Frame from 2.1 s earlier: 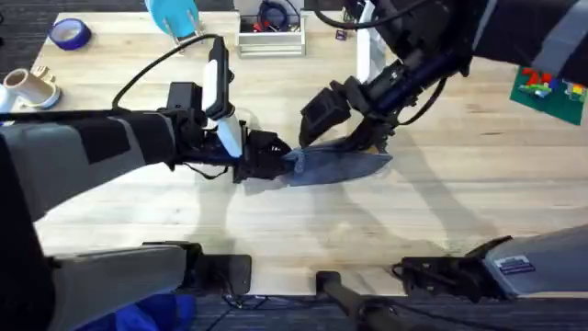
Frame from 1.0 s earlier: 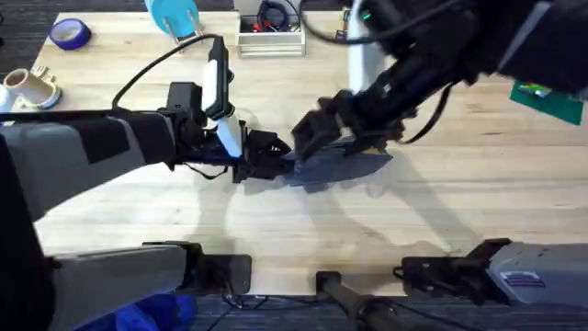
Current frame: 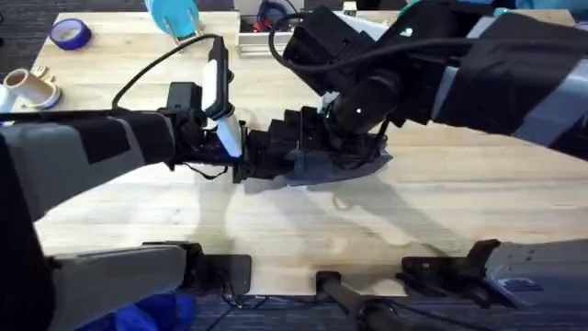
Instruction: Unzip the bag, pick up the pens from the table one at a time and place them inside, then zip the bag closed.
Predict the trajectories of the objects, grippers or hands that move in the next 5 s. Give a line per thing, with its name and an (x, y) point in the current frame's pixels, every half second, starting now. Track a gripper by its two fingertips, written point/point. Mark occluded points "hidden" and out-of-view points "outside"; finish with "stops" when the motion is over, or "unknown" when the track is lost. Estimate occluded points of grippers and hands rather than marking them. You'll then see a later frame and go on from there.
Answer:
robot's right gripper: (282, 153)/(329, 158) (284, 157)/(330, 163) (285, 158)/(331, 162) (305, 160)/(306, 160) (298, 160)/(298, 160) (290, 161)/(290, 161) (278, 163)/(279, 163) (279, 159)/(279, 159) (282, 159)/(282, 159) (292, 160)/(299, 159) (290, 154)/(314, 152)

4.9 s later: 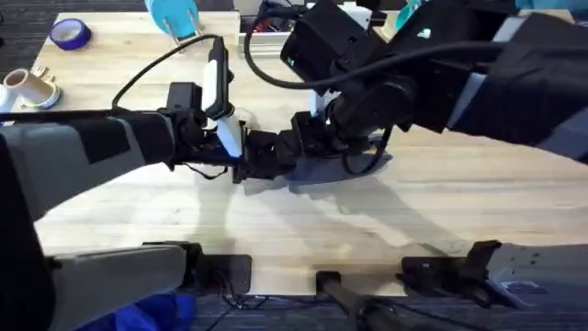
robot's right gripper: (288, 156)/(313, 153) (287, 156)/(311, 154) (285, 157)/(308, 155) (296, 156)/(297, 156) (295, 157)/(296, 157) (293, 157)/(293, 157) (293, 151)/(294, 152) (296, 145)/(296, 145) (302, 151)/(302, 151) (320, 147)/(320, 147) (335, 145)/(335, 145)

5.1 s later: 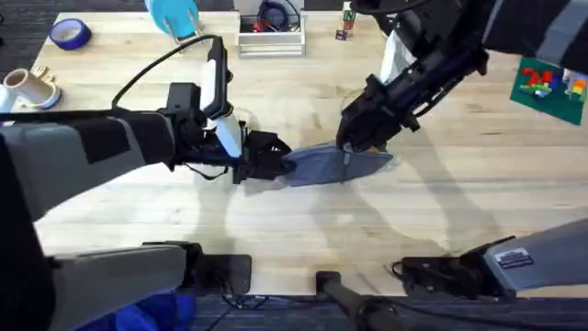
robot's left gripper: (291, 159)/(291, 159) (291, 159)/(291, 159) (291, 159)/(291, 159) (291, 159)/(291, 159) (291, 159)/(291, 159) (291, 159)/(291, 159) (291, 160)/(291, 160) (292, 160)/(292, 160) (291, 159)/(291, 160) (288, 144)/(293, 176) (288, 140)/(293, 180)
robot's right gripper: (338, 144)/(338, 144) (353, 141)/(353, 141) (368, 141)/(368, 141) (380, 136)/(380, 136) (390, 139)/(390, 139) (393, 139)/(393, 139) (394, 146)/(394, 146) (396, 147)/(396, 147) (397, 145)/(437, 152) (401, 146)/(443, 151) (400, 141)/(439, 145)

